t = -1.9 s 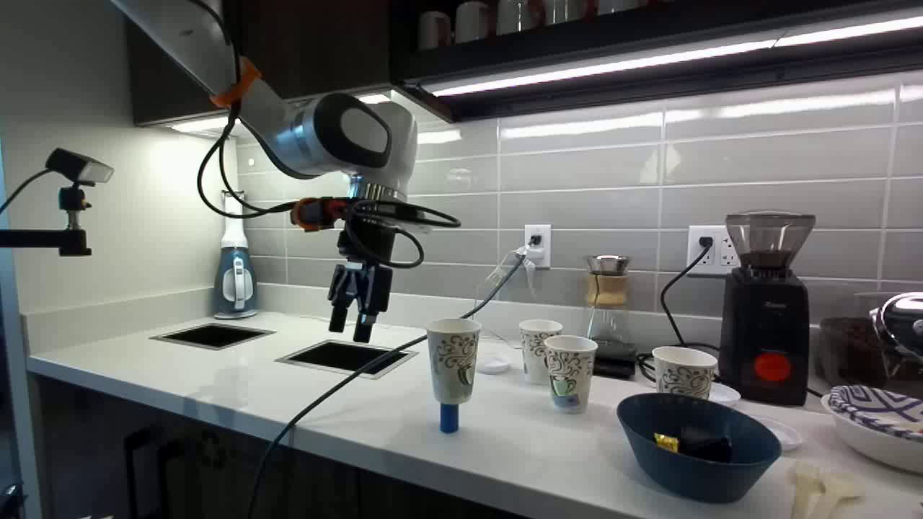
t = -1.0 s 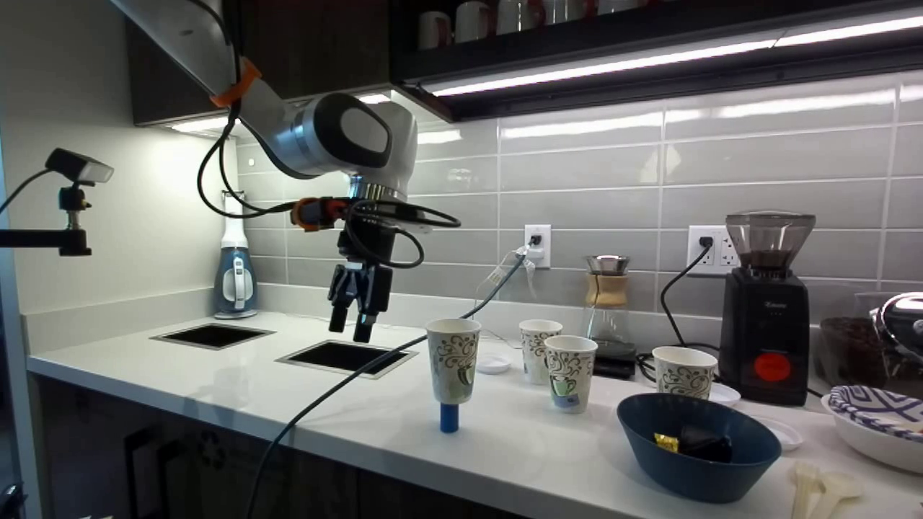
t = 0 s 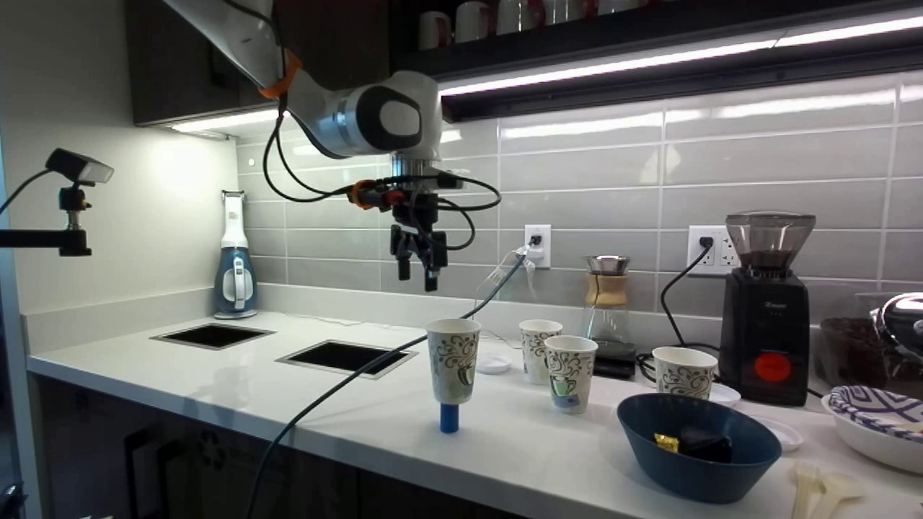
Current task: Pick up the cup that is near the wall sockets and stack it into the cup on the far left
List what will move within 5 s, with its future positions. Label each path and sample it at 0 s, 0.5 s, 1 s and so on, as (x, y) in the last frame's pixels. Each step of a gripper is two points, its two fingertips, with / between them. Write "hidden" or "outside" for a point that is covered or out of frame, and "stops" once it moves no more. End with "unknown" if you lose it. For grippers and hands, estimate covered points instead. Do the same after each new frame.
patterned paper cup: (541, 352) (541, 352) (541, 352) (541, 352) (541, 352) (541, 352) (539, 343) (535, 332) (512, 303) (493, 278) (480, 267)
gripper: (433, 289)/(408, 280) (495, 288)/(471, 276) (520, 310)/(508, 293) (526, 328)/(522, 308) (536, 340)/(534, 321) (542, 346)/(541, 332) (542, 339)/(541, 336) (538, 325)/(538, 325) (517, 290)/(517, 289) (504, 260)/(504, 259) (488, 235)/(487, 235)

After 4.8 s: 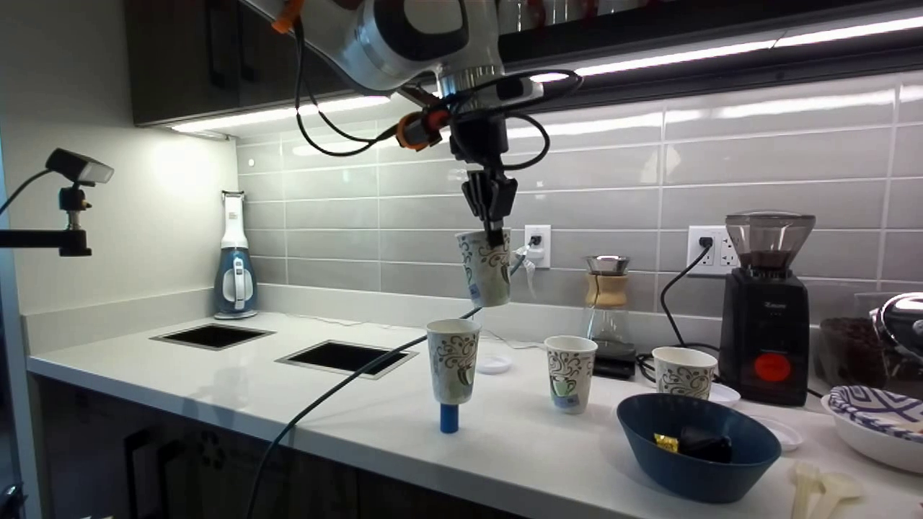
patterned paper cup: (486, 267) (470, 268) (454, 269) (449, 283) (451, 291) (452, 300) (453, 314) (454, 322) (454, 329) stops
gripper: (498, 245)/(497, 245) (477, 233)/(476, 233) (467, 248)/(466, 248) (464, 266)/(463, 266) (465, 271)/(464, 270) (466, 282)/(466, 282) (467, 299)/(466, 299) (468, 311)/(467, 310) (466, 319)/(466, 318) (465, 320)/(465, 320) (467, 329)/(457, 321)

